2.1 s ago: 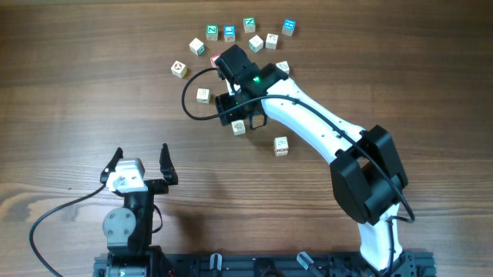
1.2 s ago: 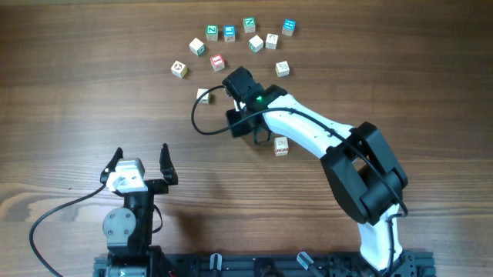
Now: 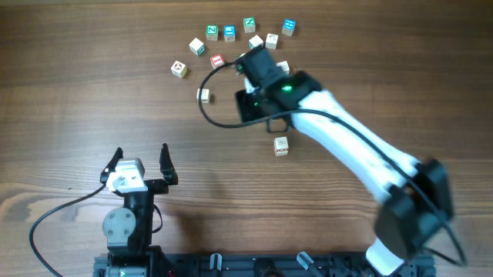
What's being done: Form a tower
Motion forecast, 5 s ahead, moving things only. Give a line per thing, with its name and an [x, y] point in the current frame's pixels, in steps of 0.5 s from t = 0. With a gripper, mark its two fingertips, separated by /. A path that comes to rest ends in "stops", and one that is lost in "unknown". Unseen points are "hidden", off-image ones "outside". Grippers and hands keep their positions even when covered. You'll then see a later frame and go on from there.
robot's right gripper: [243, 105]/[253, 102] [278, 136]/[289, 135] [277, 137]/[288, 135] [277, 138]/[287, 137] [277, 139]/[288, 138] [277, 139]/[288, 137] [278, 137]/[289, 135] [277, 138]/[287, 136] [276, 139]/[288, 138] stops

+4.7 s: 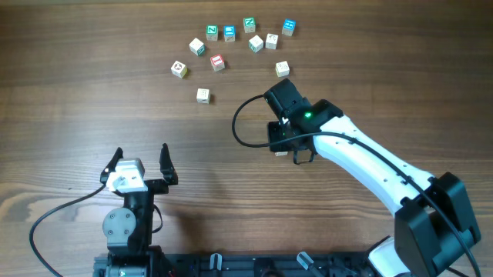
white wooden letter block: [203, 95] [203, 95] hidden hidden hidden hidden hidden hidden hidden hidden [229, 132]
robot's right gripper: [276, 140]/[288, 139] [264, 141]/[296, 135] [257, 78]/[257, 78] [197, 90]/[225, 79] [197, 93]/[223, 85] [209, 93]/[224, 88] [215, 93]/[228, 89] [205, 92]/[229, 84] [212, 95]/[223, 91] [217, 106]/[226, 103] [222, 129]/[234, 124]

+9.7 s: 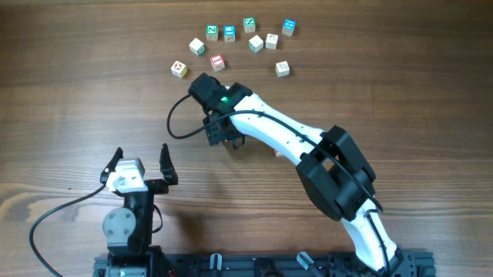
robot's right gripper: [216, 136]/[239, 129] [217, 136]/[238, 129] [220, 136]/[236, 131] [223, 135]/[234, 131] [220, 137]/[236, 132] [220, 138]/[237, 133] [219, 136]/[236, 131] [223, 136]/[236, 132] [223, 134]/[233, 131] [225, 123]/[235, 120] [265, 110]/[278, 107]

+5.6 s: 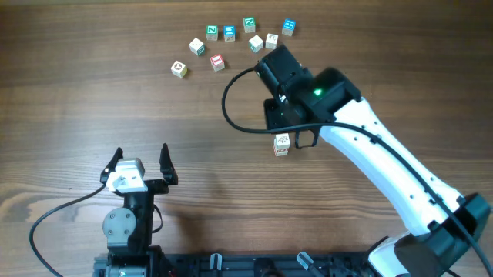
robot's right gripper: [277, 119]/[289, 117] [278, 135]/[289, 133] [277, 135]/[288, 134] [277, 138]/[289, 136] [277, 138]/[289, 136] [276, 137]/[288, 135] [277, 138]/[291, 136] [277, 137]/[290, 135] [276, 136]/[289, 134] [268, 137]/[296, 131] [258, 123]/[296, 117]

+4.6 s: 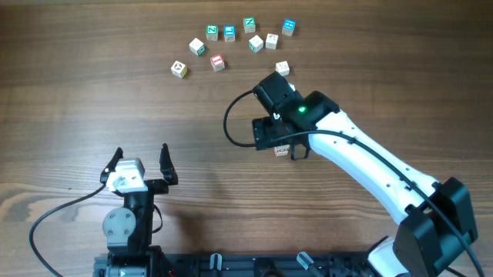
robot's right gripper: [262, 136]/[299, 128] [262, 120]/[299, 115] [263, 117]/[301, 112] [265, 116]/[302, 111] [311, 42]/[357, 41] [305, 20]/[347, 16] [292, 45]/[327, 43] [290, 40]/[325, 37] [277, 53]/[301, 50] [281, 71]/[300, 67] [287, 69]/[303, 66]

